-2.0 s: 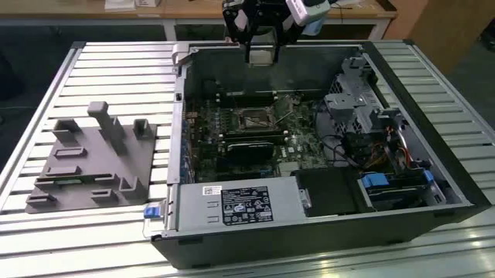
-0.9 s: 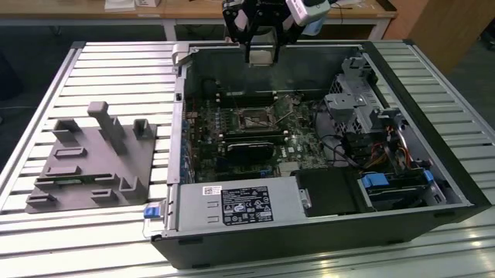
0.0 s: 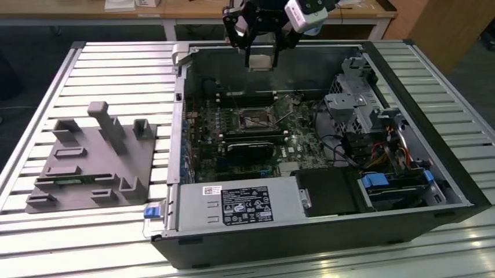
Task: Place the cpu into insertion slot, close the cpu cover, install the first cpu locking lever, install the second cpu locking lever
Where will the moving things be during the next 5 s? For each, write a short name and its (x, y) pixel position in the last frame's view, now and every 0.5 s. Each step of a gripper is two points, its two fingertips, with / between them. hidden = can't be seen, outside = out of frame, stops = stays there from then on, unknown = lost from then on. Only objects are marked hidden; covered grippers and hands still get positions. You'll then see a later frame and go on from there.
square silver CPU: (261, 62) (260, 66) (260, 70) (259, 74) (259, 78) (258, 81) (258, 85) (259, 88) (259, 91) (259, 94) (259, 96)
gripper: (272, 71)/(249, 71) (271, 74)/(249, 74) (271, 78)/(249, 78) (270, 82)/(249, 82) (270, 85)/(248, 85) (269, 88)/(248, 89) (269, 91)/(248, 92) (269, 94)/(248, 95) (269, 97)/(249, 98) (269, 100)/(249, 100) (269, 102)/(249, 103)

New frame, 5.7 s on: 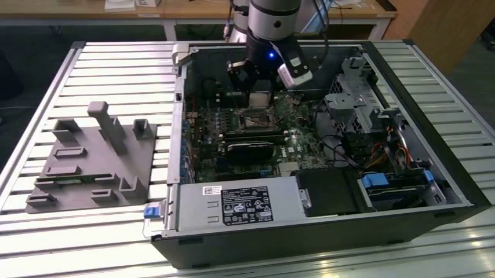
square silver CPU: (259, 100) (259, 102) (258, 105) (258, 107) stops
gripper: (269, 106)/(249, 106) (268, 108)/(249, 108) (268, 110)/(249, 111) (267, 112)/(249, 113) (267, 113)/(249, 114) (267, 113)/(249, 113) (268, 114)/(249, 113) stops

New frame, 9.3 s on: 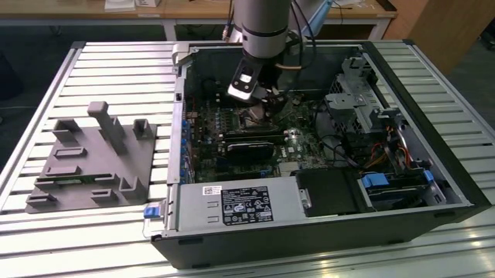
gripper: (267, 123)/(256, 110) (266, 123)/(257, 111) (265, 124)/(256, 111) (264, 124)/(256, 110) (263, 123)/(256, 109) (262, 123)/(257, 110) (261, 125)/(258, 111) (260, 126)/(257, 112) stops

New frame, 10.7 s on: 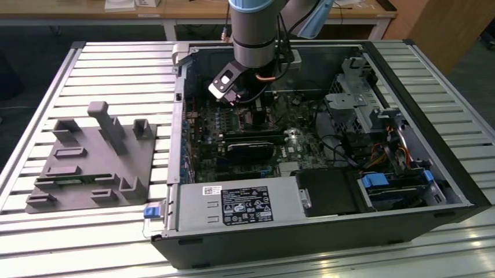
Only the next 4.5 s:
gripper: (258, 130)/(255, 115) (258, 130)/(255, 114) (258, 128)/(255, 112) (258, 128)/(255, 112) (258, 127)/(255, 114) (257, 124)/(256, 117) stops

